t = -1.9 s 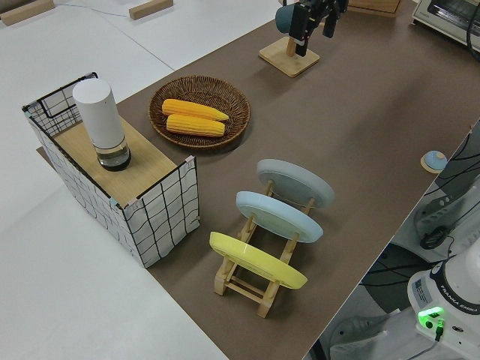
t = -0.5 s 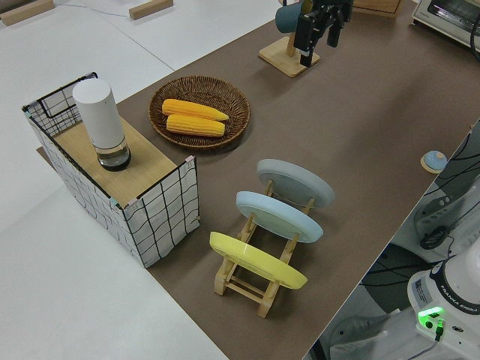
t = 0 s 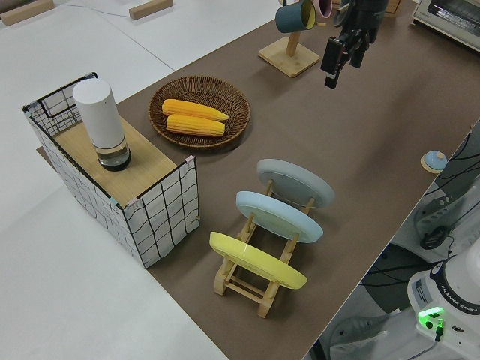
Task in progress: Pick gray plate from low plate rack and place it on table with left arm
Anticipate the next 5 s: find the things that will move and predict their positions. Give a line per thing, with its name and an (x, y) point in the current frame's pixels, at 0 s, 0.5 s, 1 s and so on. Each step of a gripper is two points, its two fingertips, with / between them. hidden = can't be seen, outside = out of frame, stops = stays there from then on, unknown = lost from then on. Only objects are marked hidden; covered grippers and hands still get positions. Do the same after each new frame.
gray plate: (295, 184) (295, 184) (295, 184) (295, 184) (295, 184) (295, 184) (299, 176) (304, 162) (310, 149) (333, 118) (348, 102)
black robot gripper: (330, 86)/(355, 66) (318, 111)/(341, 89) (307, 135)/(327, 113) (296, 158)/(314, 135) (293, 170)/(307, 150) (290, 181)/(301, 165) (293, 175)/(301, 163) (299, 160)/(304, 151) (305, 145)/(307, 139) (325, 118)/(327, 114) (336, 105)/(338, 101)

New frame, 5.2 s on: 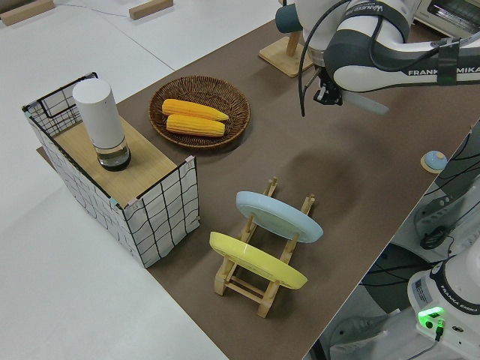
gray plate: (353, 99) (350, 112) (346, 125) (343, 137) (341, 140) (339, 144) stops
black robot gripper: (338, 103)/(341, 98) (331, 117)/(334, 112) (324, 131)/(327, 126) (316, 141)/(322, 134) (308, 133)/(321, 120) (299, 125)/(321, 105) (295, 109)/(321, 87) (295, 86)/(322, 65) (295, 62)/(323, 43) stops

